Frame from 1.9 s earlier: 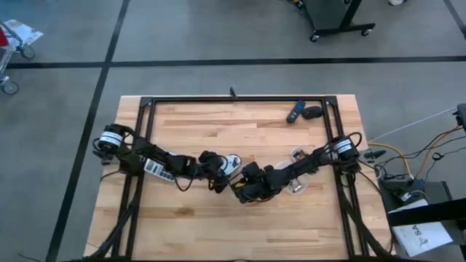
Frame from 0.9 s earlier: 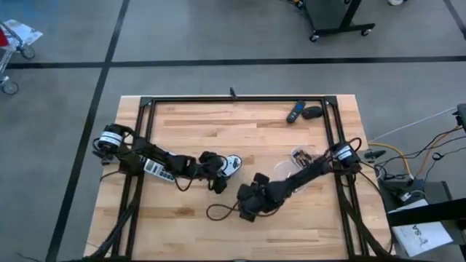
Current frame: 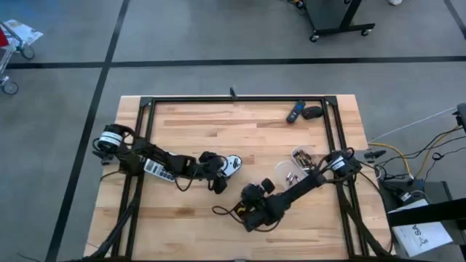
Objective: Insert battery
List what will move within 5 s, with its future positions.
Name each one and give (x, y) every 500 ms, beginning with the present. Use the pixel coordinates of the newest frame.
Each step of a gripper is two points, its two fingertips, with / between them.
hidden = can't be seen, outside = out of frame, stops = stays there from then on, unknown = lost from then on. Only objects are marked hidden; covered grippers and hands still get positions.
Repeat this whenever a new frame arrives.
light gray battery cover: (245, 187) (245, 186) (243, 186) (242, 184) hidden hidden (244, 155) stops
right gripper: (243, 189)/(248, 188) (243, 187)/(246, 187) (242, 188)/(245, 187) (241, 182)/(243, 181) (240, 164)/(242, 163) (242, 156)/(243, 155) (245, 152)/(245, 150) stops

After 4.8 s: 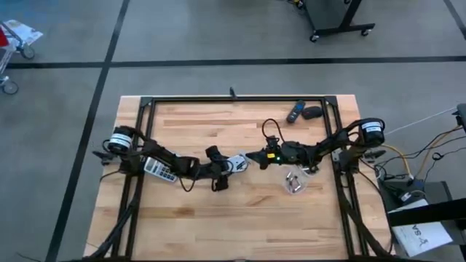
computer mouse with white underside: (236, 164) (234, 155) (233, 146) (233, 139) (232, 140) (229, 139) (229, 149) (229, 153) stops
light gray battery cover: (245, 158) (243, 149) (241, 139) (240, 133) (239, 133) (237, 134) (236, 145) (235, 148) stops
left gripper: (229, 157)/(234, 173) (228, 149)/(234, 164) (226, 140)/(235, 155) (226, 134)/(236, 148) (224, 136)/(234, 149) (221, 136)/(231, 148) (221, 144)/(232, 156) (222, 148)/(232, 161) stops
right gripper: (245, 155)/(245, 154) (244, 147)/(245, 145) (243, 139)/(244, 137) (242, 132)/(242, 130) (241, 132)/(242, 130) (241, 133)/(241, 132) (238, 145)/(238, 143) stops

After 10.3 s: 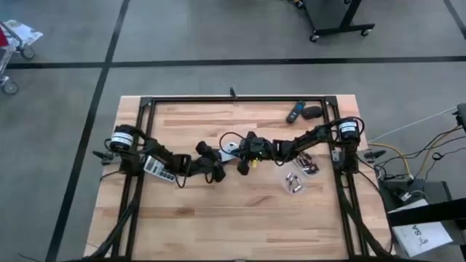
computer mouse with white underside: (229, 152) (229, 152) (230, 156) (231, 159) (233, 162) (234, 167) (233, 165) (232, 164) (223, 168) (222, 171) (221, 174)
light gray battery cover: (234, 148) (234, 148) (236, 152) (238, 156) (239, 161) (240, 167) (240, 163) hidden hidden hidden hidden
left gripper: (221, 148)/(231, 160) (221, 148)/(231, 160) (224, 150)/(231, 164) (225, 154)/(231, 167) (227, 157)/(232, 171) (229, 161)/(232, 175) (229, 159)/(231, 175) (216, 146)/(219, 160) (216, 146)/(220, 161) (213, 152)/(215, 168) (208, 158)/(208, 175)
right gripper: (231, 153)/(233, 150) (229, 157)/(232, 154) (237, 159)/(238, 153) (240, 164)/(240, 154) (236, 172)/(235, 157) (234, 175)/(232, 159) (232, 171)/(233, 159) (232, 168)/(235, 158) (227, 172)/(225, 160) (228, 173)/(225, 163) (229, 174)/(227, 165)

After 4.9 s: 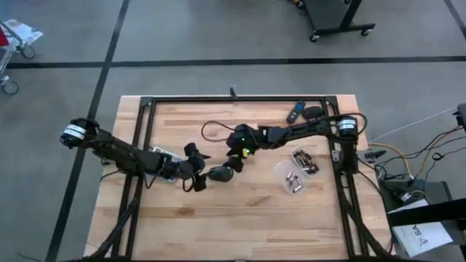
computer mouse with white underside: (221, 174) (221, 174) (212, 174) (196, 178) hidden (186, 183) stops
left gripper: (211, 156)/(212, 174) (193, 163)/(193, 179) (195, 165)/(196, 182) (196, 166)/(197, 184) (195, 168)/(195, 185) (202, 163)/(206, 178) (213, 158)/(218, 171) (217, 156)/(222, 170) (217, 156)/(222, 169) stops
right gripper: (228, 174)/(225, 164) (235, 174)/(235, 169) (223, 176)/(223, 172) (206, 179)/(206, 175) (215, 174)/(215, 170) (240, 155)/(240, 152) (249, 148)/(249, 146) (249, 149)/(249, 147) (249, 150)/(249, 147) (249, 147)/(250, 145) (259, 134)/(260, 130)

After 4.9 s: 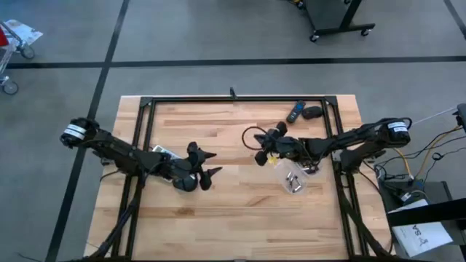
black remote with blue buttons: (296, 111) (296, 111) hidden (296, 111) (296, 111) (295, 112) (284, 123) (260, 144) (241, 155) (230, 163) (231, 165)
left gripper: (217, 154)/(223, 167) (211, 148)/(218, 159) (204, 145)/(210, 157) (199, 146)/(204, 159) (198, 147)/(203, 160) (201, 147)/(207, 161) (206, 148)/(211, 162) (214, 150)/(216, 164) (226, 148)/(225, 164) (233, 151)/(230, 165) (232, 160)/(229, 168)
right gripper: (254, 138)/(255, 135) (278, 119)/(282, 113) (288, 111)/(296, 110) (289, 110)/(300, 114) (290, 111)/(299, 116) (290, 112)/(298, 116) (279, 122)/(286, 127) (259, 143)/(263, 147) (244, 159)/(249, 156) (236, 169)/(240, 163) (237, 170)/(240, 164)

